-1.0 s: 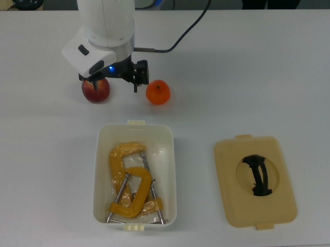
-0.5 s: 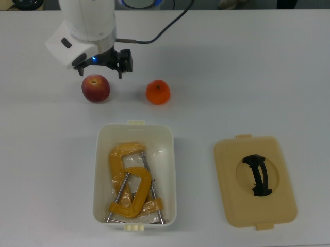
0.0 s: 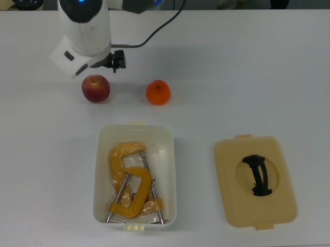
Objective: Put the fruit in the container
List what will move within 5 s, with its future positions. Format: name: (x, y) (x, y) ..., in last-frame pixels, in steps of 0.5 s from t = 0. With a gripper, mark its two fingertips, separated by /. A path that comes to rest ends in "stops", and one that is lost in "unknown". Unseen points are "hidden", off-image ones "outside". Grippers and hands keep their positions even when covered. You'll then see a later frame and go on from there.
red apple: (96, 89) (96, 89) (96, 89) (97, 92) (112, 115) (124, 136) (129, 157) stops
gripper: (81, 70)/(113, 70) (83, 80)/(113, 79) (82, 89)/(110, 88) (81, 94)/(110, 93) (91, 111)/(125, 116) (109, 132)/(141, 137) (110, 106)/(144, 111) (137, 73)/(168, 70) (145, 79)/(173, 75) (141, 91)/(168, 87) (144, 92)/(165, 89)

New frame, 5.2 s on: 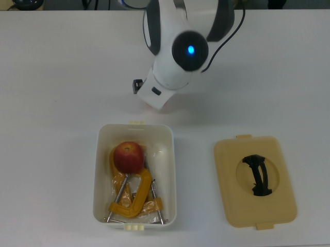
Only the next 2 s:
orange: hidden (136, 112) (133, 141) stops
gripper: (143, 92)/(166, 89) (123, 106)/(152, 109) (109, 122)/(145, 129) (97, 88)/(134, 92) (95, 87)/(132, 88)

